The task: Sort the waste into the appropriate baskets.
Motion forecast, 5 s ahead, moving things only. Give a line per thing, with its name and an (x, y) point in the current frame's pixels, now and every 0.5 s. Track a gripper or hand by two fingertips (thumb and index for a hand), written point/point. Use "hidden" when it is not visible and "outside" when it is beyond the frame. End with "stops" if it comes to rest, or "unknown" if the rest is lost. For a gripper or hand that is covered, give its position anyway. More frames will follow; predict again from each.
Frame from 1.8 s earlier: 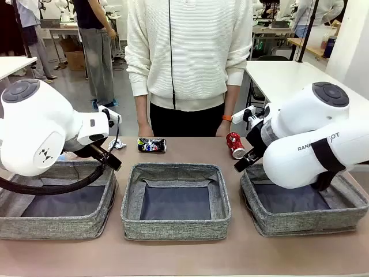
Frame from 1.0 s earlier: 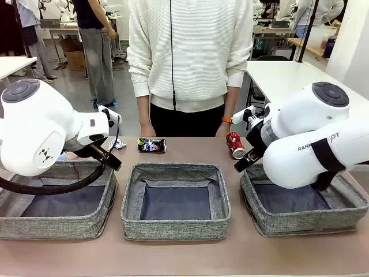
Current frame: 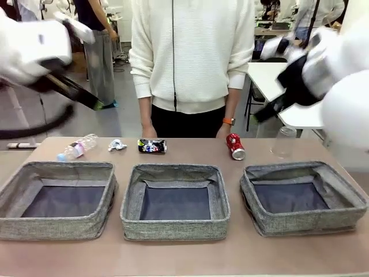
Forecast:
hand on the left: (156, 141)/(151, 148) (156, 141)/(151, 148) (155, 140)/(150, 148) (155, 140)/(150, 147) (160, 134)/(157, 140) (147, 121)/(141, 131) (131, 112)/(121, 126) (131, 113)/(122, 127) (132, 113)/(122, 125) (132, 113)/(122, 125) (131, 114)/(122, 128)
robot's left gripper: (100, 110)/(75, 94) (111, 121)/(92, 104) (54, 91)/(59, 100) outside/(13, 102) outside/(8, 100) outside/(8, 100) outside/(8, 100) (5, 80)/(12, 102) (125, 127)/(106, 127) (125, 125)/(106, 126) (115, 132)/(92, 133)
robot's right gripper: (274, 107)/(251, 121) (285, 104)/(260, 116) (318, 115)/(304, 101) (355, 121)/(363, 90) (357, 125)/(364, 94) stops

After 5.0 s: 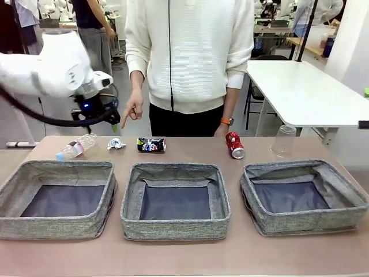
crumpled white paper: (117, 145) (117, 145) (117, 144) (116, 144) (116, 144) (113, 142) (111, 141) (110, 135) (109, 130) (136, 105) (179, 71)
hand on the left: (131, 114)/(122, 128) (135, 114)/(130, 127) (136, 114)/(131, 126) (137, 114)/(131, 125) (137, 114)/(131, 124) (137, 115)/(130, 127) (136, 115)/(129, 130) (137, 124)/(131, 136) (138, 133)/(133, 143) (138, 138)/(133, 147) (141, 138)/(137, 146)
hand on the right: (214, 141)/(218, 149) (216, 142)/(219, 149) (215, 142)/(219, 149) (215, 142)/(218, 149) (214, 141)/(218, 149) (214, 141)/(217, 149) (213, 141)/(216, 148) (208, 140)/(212, 148) (203, 139)/(207, 147) stops
robot's left gripper: (115, 132)/(92, 133) (129, 134)/(108, 137) (126, 138)/(104, 141) (128, 147)/(113, 149) (122, 148)/(113, 149) (120, 149)/(118, 149) (116, 147)/(113, 147) (86, 147)/(83, 146) (97, 145)/(94, 145) (139, 103)/(135, 103) (183, 77)/(179, 76)

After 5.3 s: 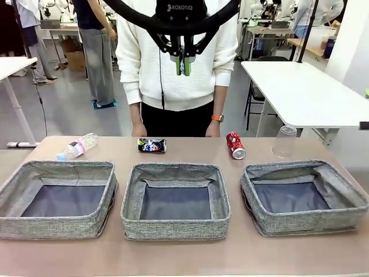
crumpled white paper: (182, 68) (179, 58) (171, 37) (179, 49) (178, 48) (178, 48) (178, 48) (196, 66) (261, 124) (297, 154) (304, 161)
hand on the left: (146, 137)/(142, 145) (152, 138)/(147, 145) stops
hand on the right: (206, 138)/(209, 146) (210, 138)/(214, 146) (212, 139)/(216, 147) (212, 139)/(216, 146) (215, 137)/(222, 145) (234, 130)/(249, 140) (253, 123)/(277, 135) (258, 121)/(284, 134) stops
robot's left gripper: (188, 73)/(183, 73) (187, 70)/(182, 70) (179, 48)/(174, 47) (184, 56)/(180, 56) (184, 56)/(179, 55) (184, 56)/(179, 55) (184, 56)/(179, 55) (190, 62)/(186, 62) (269, 108)/(265, 109) (316, 183)/(312, 182) (315, 163)/(305, 163)
robot's right gripper: (359, 125)/(365, 94) (359, 125)/(365, 94) (359, 125)/(365, 94) (359, 125)/(365, 94) (359, 125)/(365, 94) (359, 125)/(365, 94) (359, 125)/(365, 94) (360, 129)/(366, 98) outside outside outside

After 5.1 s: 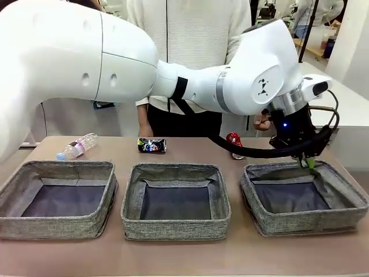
crumpled white paper: (305, 162) (287, 189) (282, 194) stops
hand on the left: (153, 138)/(148, 146) (152, 138)/(147, 146) (148, 138)/(143, 145) (143, 137)/(139, 145) (142, 137)/(138, 145) (142, 138)/(138, 145) (150, 138)/(146, 145) (154, 138)/(150, 145) (153, 138)/(148, 146) (150, 138)/(145, 146) (150, 138)/(144, 146)
hand on the right: (257, 122)/(281, 135) (256, 122)/(279, 135) (232, 130)/(246, 140) (208, 137)/(212, 144) (203, 137)/(206, 144) (198, 137)/(202, 145) (206, 138)/(210, 146) (213, 139)/(216, 146) (215, 129)/(223, 139) (215, 114)/(230, 127) (215, 110)/(231, 124)
robot's left gripper: (320, 164)/(299, 163) (322, 163)/(296, 162) (310, 144)/(275, 145) (195, 79)/(165, 89) (64, 63)/(63, 96) outside/(1, 158) outside/(9, 151) stops
robot's right gripper: outside outside outside outside (297, 135)/(296, 106) (305, 127)/(307, 93) (302, 128)/(304, 94) (302, 128)/(304, 94) (302, 128)/(304, 94) (302, 128)/(304, 94) (293, 140)/(284, 113)

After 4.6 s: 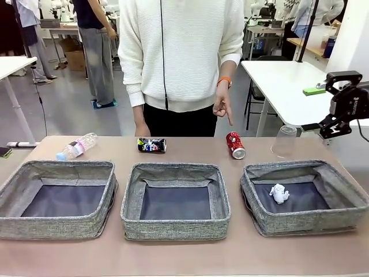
crushed red can: (235, 145) (235, 145) (235, 145) (235, 145) (235, 145) (235, 145) (236, 145) (238, 146) (247, 138) (262, 120) (264, 125)
hand on the left: (150, 138)/(144, 146) (150, 138)/(144, 146) (149, 138)/(144, 146) (151, 138)/(145, 146) (150, 138)/(144, 146) (150, 138)/(144, 146) (150, 138)/(144, 146) (150, 138)/(144, 146) (149, 138)/(144, 146) (146, 139)/(141, 147) (138, 140)/(133, 148)
hand on the right: (215, 111)/(232, 125) (215, 110)/(231, 123) (214, 109)/(230, 122) (215, 110)/(231, 123) (214, 110)/(230, 124) (212, 110)/(228, 124) (212, 110)/(227, 124) (212, 109)/(228, 124) (208, 113)/(218, 125) (201, 124)/(199, 130) (202, 137)/(207, 144)
robot's right gripper: (302, 128)/(304, 94) (281, 140)/(266, 117) (258, 138)/(234, 131) (260, 138)/(236, 136) (251, 143)/(231, 140) (245, 151)/(224, 147) (235, 150)/(233, 150) (241, 151)/(232, 149) (241, 150)/(234, 148) (264, 126)/(253, 122) (265, 131)/(252, 128)

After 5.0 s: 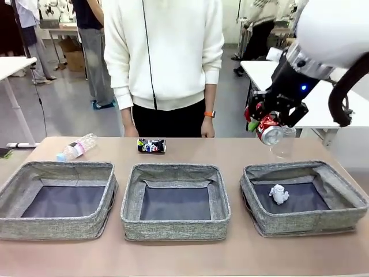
crushed red can: (264, 125) (214, 94) (184, 69) (184, 54) (184, 39) (182, 43) (182, 45) (182, 45) (182, 45) (181, 50) (178, 105)
hand on the left: (138, 140)/(133, 148) (137, 139)/(132, 147) (138, 139)/(133, 147) (143, 139)/(138, 148) (148, 140)/(143, 148) stops
hand on the right: (202, 137)/(207, 144) (201, 137)/(205, 145) (201, 138)/(205, 146) (204, 139)/(208, 147) (208, 140)/(212, 148) (209, 140)/(213, 148) (207, 139)/(211, 147) (199, 132)/(201, 142) (181, 121)/(183, 137) (173, 125)/(182, 144) (171, 123)/(180, 142)
robot's right gripper: (265, 131)/(252, 128) (236, 121)/(221, 117) (182, 75)/(163, 71) (183, 76)/(165, 72) (192, 44)/(173, 39) (188, 58)/(169, 53) (188, 58)/(169, 53) (188, 58)/(169, 53) (188, 58)/(169, 53) (188, 58)/(169, 53) (179, 113)/(162, 111)

